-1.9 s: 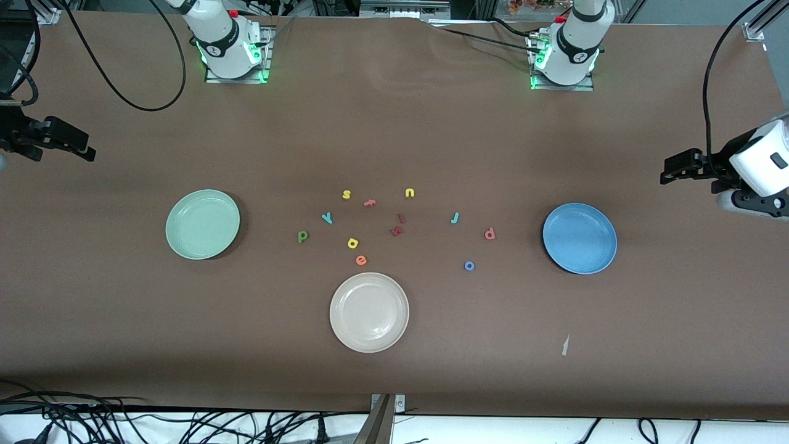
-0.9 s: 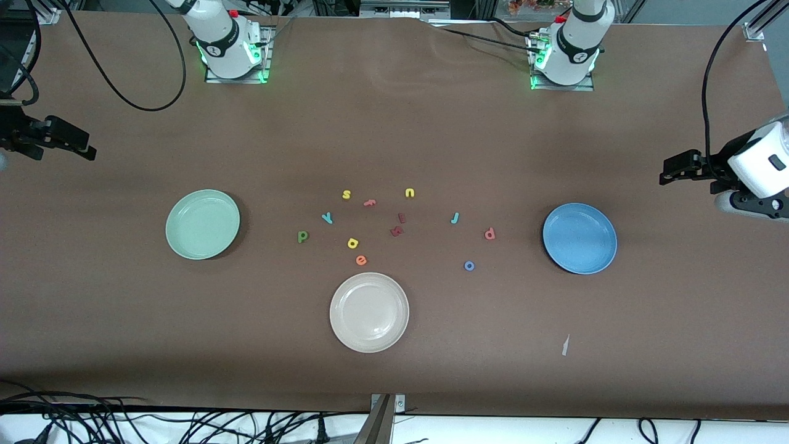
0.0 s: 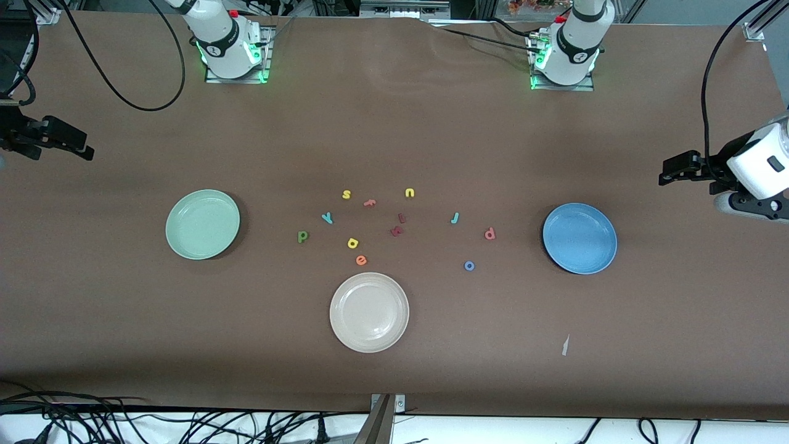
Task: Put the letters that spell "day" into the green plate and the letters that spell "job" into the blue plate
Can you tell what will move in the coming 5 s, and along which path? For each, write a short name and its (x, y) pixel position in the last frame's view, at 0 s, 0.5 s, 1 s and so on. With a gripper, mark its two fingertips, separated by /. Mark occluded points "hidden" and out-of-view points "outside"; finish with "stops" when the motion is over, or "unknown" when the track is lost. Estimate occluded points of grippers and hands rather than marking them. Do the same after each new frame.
green letter d: (302, 236) (302, 236) (302, 236) (302, 236) (302, 236) (302, 236) (302, 236) (302, 236) (302, 236) (285, 233) (252, 228)
robot's left gripper: (662, 180)/(709, 188) (662, 180)/(709, 188) (659, 181)/(706, 190) (594, 201)/(635, 211) (535, 223)/(571, 229) (487, 223)/(520, 226) (477, 227)/(508, 227) (477, 233)/(501, 233) (485, 235)/(495, 235) (531, 231)/(541, 234) (565, 229)/(579, 239)
robot's right gripper: (41, 155)/(90, 156) (49, 150)/(97, 150) (112, 162)/(155, 158) (174, 187)/(214, 189) (219, 202)/(255, 206) (253, 224)/(280, 227) (268, 234)/(288, 239) (288, 234)/(307, 240) (291, 234)/(308, 239) (294, 238)/(303, 240) (234, 231)/(245, 233)

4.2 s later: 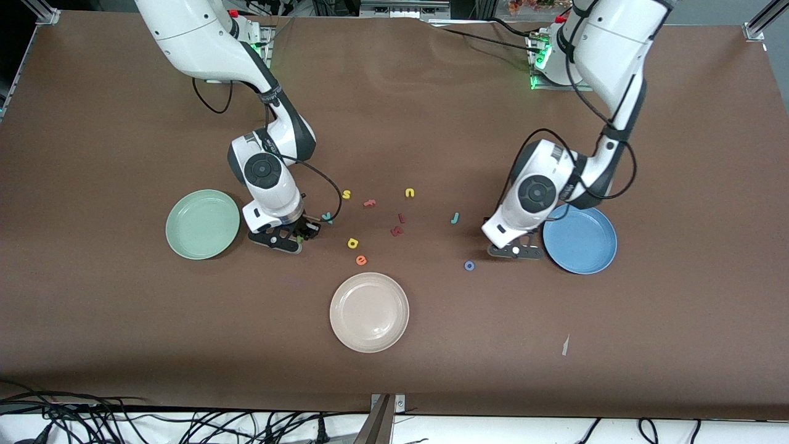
green letter d: (302, 236) (269, 231) (236, 226) (203, 221) (203, 221) (203, 221) (203, 221) (203, 221) (203, 221) hidden hidden
robot's left gripper: (497, 231)/(507, 232) (558, 231)/(568, 236) (555, 228)/(579, 244) (497, 217)/(527, 231) (448, 209)/(479, 218) (445, 211)/(472, 217) (448, 214)/(460, 216) (460, 225)/(463, 225) (523, 228)/(526, 229) (570, 228)/(575, 231) (552, 232)/(574, 244)
robot's right gripper: (296, 235)/(305, 238) (268, 236)/(278, 239) (204, 226)/(215, 227) (193, 219)/(218, 221) (248, 210)/(279, 219) (300, 204)/(324, 223) (312, 205)/(331, 223) (318, 212)/(334, 226) (324, 218)/(333, 226) (290, 220)/(302, 228) (222, 223)/(236, 228)

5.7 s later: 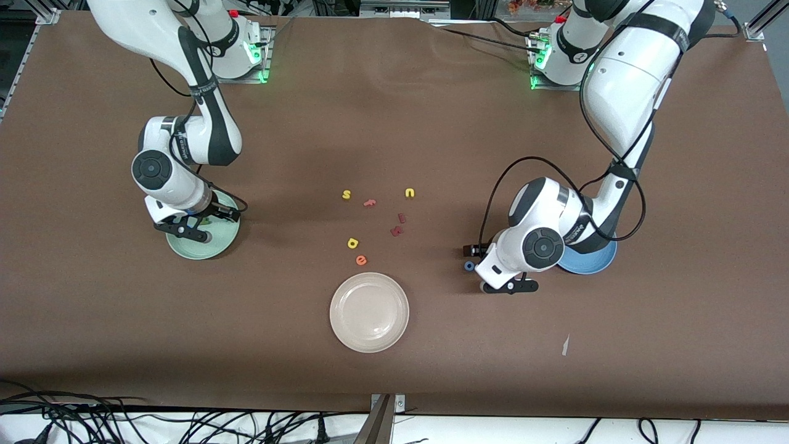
yellow letter a: (353, 243) (353, 243) (353, 243) (353, 243) hidden hidden hidden (306, 245) (237, 236) hidden (190, 215)
blue letter o: (469, 265) hidden hidden hidden hidden hidden hidden hidden hidden hidden (582, 245)
robot's left gripper: (472, 250)/(505, 249) (459, 264)/(489, 259) (453, 265)/(479, 261) (458, 267)/(477, 264) (462, 267)/(474, 266) (464, 267)/(473, 266) (474, 267)/(484, 266) (533, 252)/(543, 254) (580, 236)/(590, 242) (576, 233)/(608, 250) (599, 221)/(639, 230)
robot's right gripper: (206, 212)/(231, 219) (245, 215)/(279, 217) (297, 228)/(329, 223) (326, 241)/(353, 239) (338, 243)/(362, 241) (343, 244)/(358, 242) (346, 245)/(356, 244) (301, 242)/(313, 242) (225, 233)/(236, 232) (179, 216)/(191, 216) (171, 215)/(190, 214)

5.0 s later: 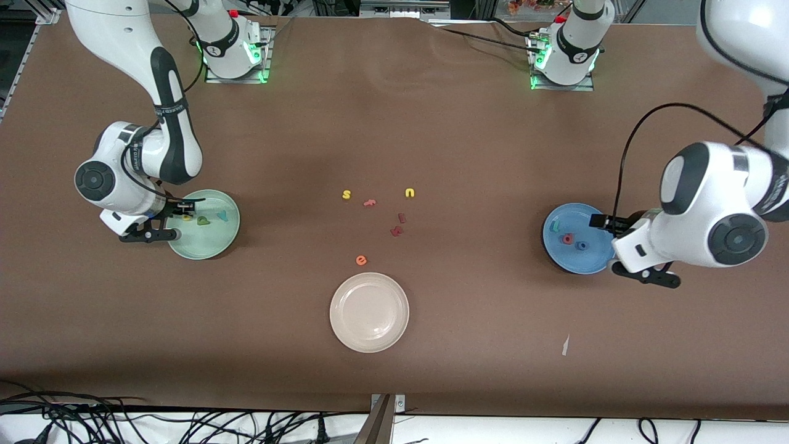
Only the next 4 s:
robot's left gripper: (596, 222)/(635, 232) (649, 197)/(696, 201) (672, 164)/(724, 168) (669, 151)/(721, 154) (671, 152)/(722, 155) (667, 152)/(719, 155) (667, 153)/(718, 157) (661, 156)/(712, 160) (659, 158)/(709, 162)
robot's right gripper: (171, 214)/(189, 214) (163, 217)/(198, 214) (130, 210)/(171, 204) (112, 200)/(156, 193) (118, 191)/(165, 187) (64, 195)/(115, 194) (54, 147)/(103, 149) (59, 154)/(106, 155) (60, 155)/(107, 157)

